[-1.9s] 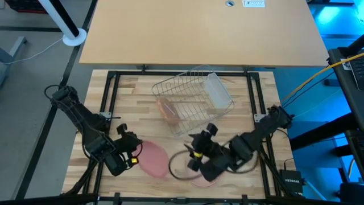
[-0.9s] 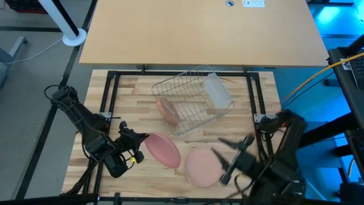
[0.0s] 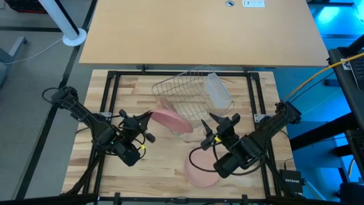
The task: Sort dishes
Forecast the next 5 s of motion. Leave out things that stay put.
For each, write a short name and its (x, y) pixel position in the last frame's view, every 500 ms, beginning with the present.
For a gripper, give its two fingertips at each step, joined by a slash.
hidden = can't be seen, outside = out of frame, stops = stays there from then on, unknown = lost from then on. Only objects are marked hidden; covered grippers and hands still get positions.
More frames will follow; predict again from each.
pink plate: (171, 121) (170, 123) (170, 125) (170, 126) (171, 125) (170, 125) (169, 126) (169, 119) (172, 106) (176, 100) (178, 97)
robot's left gripper: (152, 111)/(152, 111) (152, 111)/(152, 111) (152, 114)/(152, 114) (152, 113)/(152, 113) (153, 114)/(153, 114) (153, 114)/(153, 114) (152, 114)/(153, 115) (148, 107)/(152, 111) (143, 105)/(148, 110) (147, 95)/(151, 100) (158, 83)/(162, 87)
robot's right gripper: (201, 119)/(209, 113) (192, 119)/(200, 114) (187, 129)/(193, 122) (183, 137)/(188, 129) (182, 130)/(188, 122) (179, 127)/(185, 120) (183, 119)/(184, 118) (183, 109)/(183, 108) (187, 93)/(188, 93) (192, 85)/(193, 84) (190, 89)/(190, 89)

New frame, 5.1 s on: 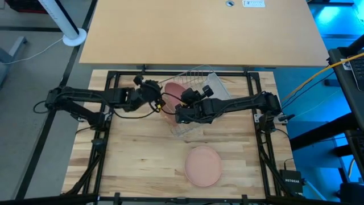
pink plate: (177, 97) (176, 99) (176, 99) (176, 99) (176, 99) (175, 99) (174, 101) (173, 103) (172, 105) stops
robot's left gripper: (158, 81)/(162, 85) (158, 79)/(162, 83) (164, 82)/(165, 85) (162, 88)/(162, 88) (162, 86)/(163, 90) (165, 85)/(166, 89) (168, 85)/(168, 86) stops
robot's right gripper: (189, 90)/(190, 89) (189, 91)/(189, 91) (189, 91)/(189, 91) (188, 91)/(189, 91) (188, 91)/(189, 91) (188, 91)/(189, 91) (185, 92)/(186, 92) (182, 96)/(183, 96) (181, 98)/(182, 97) (179, 101)/(182, 98) (174, 108)/(178, 103)

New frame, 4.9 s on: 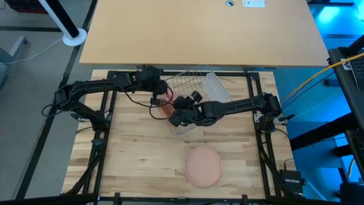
pink plate: (172, 106) (172, 106) (172, 106) (172, 108) (171, 109) (170, 110) (170, 111) (170, 111) (170, 111) (172, 114) (173, 115)
robot's left gripper: (168, 87)/(168, 87) (167, 88)/(167, 89) (167, 88)/(167, 88) (164, 87)/(164, 88) (163, 89)/(163, 89) (162, 93)/(161, 96) (157, 87)/(155, 92) (158, 90)/(156, 94) (160, 96)/(158, 100) (167, 103)/(164, 107) (170, 109)/(167, 113)
robot's right gripper: (175, 106)/(180, 102) (175, 111)/(179, 106) stops

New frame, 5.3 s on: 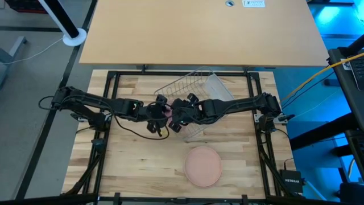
robot's left gripper: (170, 112)/(168, 117) (170, 111)/(168, 116) (170, 111)/(169, 116) (170, 111)/(168, 116) (168, 112)/(167, 117) (160, 97)/(160, 103) (153, 100)/(153, 105) (156, 99)/(156, 101) (160, 108)/(160, 108) (160, 108)/(160, 111) (159, 107)/(159, 112)
robot's right gripper: (173, 113)/(177, 107) (168, 124)/(171, 118) (169, 124)/(172, 118) (170, 119)/(174, 114) (170, 118)/(174, 113) (172, 116)/(176, 110) (175, 112)/(179, 107) stops

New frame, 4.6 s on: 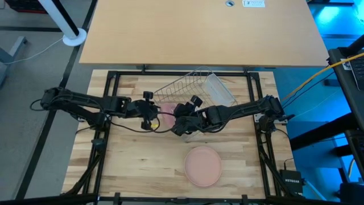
pale pink plate: (203, 166) (203, 166) (203, 166) (203, 166) (203, 166) (203, 166) (203, 166) (205, 168) (202, 168) (201, 174) (200, 174)
robot's left gripper: (160, 107)/(160, 111) (158, 106)/(158, 112) (160, 123)/(160, 128) (171, 151)/(173, 155) (181, 162)/(183, 164) (185, 158)/(187, 160) (184, 157)/(186, 160) (187, 158)/(189, 161) stops
robot's right gripper: (175, 112)/(179, 107) (178, 112)/(181, 106) (199, 100)/(203, 93) (220, 113)/(221, 106) (222, 120)/(221, 113) (221, 117)/(220, 110) (221, 118)/(220, 111) (221, 117)/(220, 110) (221, 117)/(220, 110) (221, 117)/(220, 110) (233, 152)/(230, 145)

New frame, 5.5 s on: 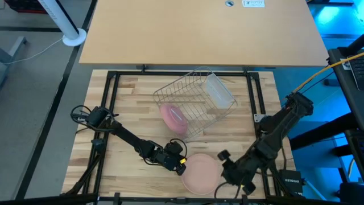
pale pink plate: (200, 174) (200, 174) (200, 174) (203, 174) (206, 171) (205, 171) (204, 170) (199, 166) (197, 160) stops
robot's left gripper: (187, 160)/(187, 160) (187, 160)/(187, 160) (187, 160)/(187, 160) (187, 160)/(187, 160) (187, 162)/(187, 162) (186, 179)/(186, 180) (189, 174)/(187, 182) (187, 174)/(185, 182) (186, 175)/(183, 183) (186, 173)/(185, 177) (186, 175)/(186, 176)
robot's right gripper: (226, 183)/(222, 176) (220, 186)/(215, 179) (221, 187)/(217, 181) (221, 186)/(220, 185) (219, 187)/(219, 187) (221, 186)/(220, 185) (217, 186)/(217, 185) (209, 183)/(209, 182) (208, 178)/(208, 178) (207, 178)/(207, 177) (205, 175)/(205, 174)

